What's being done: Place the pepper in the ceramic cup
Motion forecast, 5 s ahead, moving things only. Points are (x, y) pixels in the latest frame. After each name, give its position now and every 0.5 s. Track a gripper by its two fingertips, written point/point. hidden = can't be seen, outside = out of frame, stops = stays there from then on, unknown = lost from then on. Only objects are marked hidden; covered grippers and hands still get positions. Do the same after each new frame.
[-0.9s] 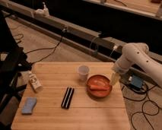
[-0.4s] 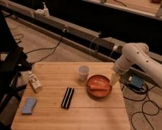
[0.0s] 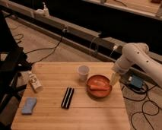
orange-red chili pepper: (98, 88) (98, 88) (98, 88) (98, 88) (98, 88) (98, 88) (98, 88) (98, 88) (102, 78) (102, 64) (92, 62)
robot's right gripper: (111, 85)/(112, 71) (111, 85)/(112, 71) (111, 85)/(112, 71) (110, 85)/(112, 71) (103, 86)/(104, 73) (98, 90)/(99, 77) (95, 93)/(96, 82) (95, 90)/(95, 85) (100, 78)/(100, 77) (100, 63)/(101, 62) (89, 62)/(89, 62)

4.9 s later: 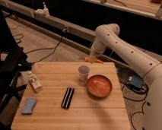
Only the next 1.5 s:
orange-red chili pepper: (93, 60) (86, 67) (85, 69) (86, 69)
robot's right gripper: (91, 61)/(91, 60) (85, 69)/(85, 66) (83, 74)/(84, 63) (83, 74)/(84, 63)

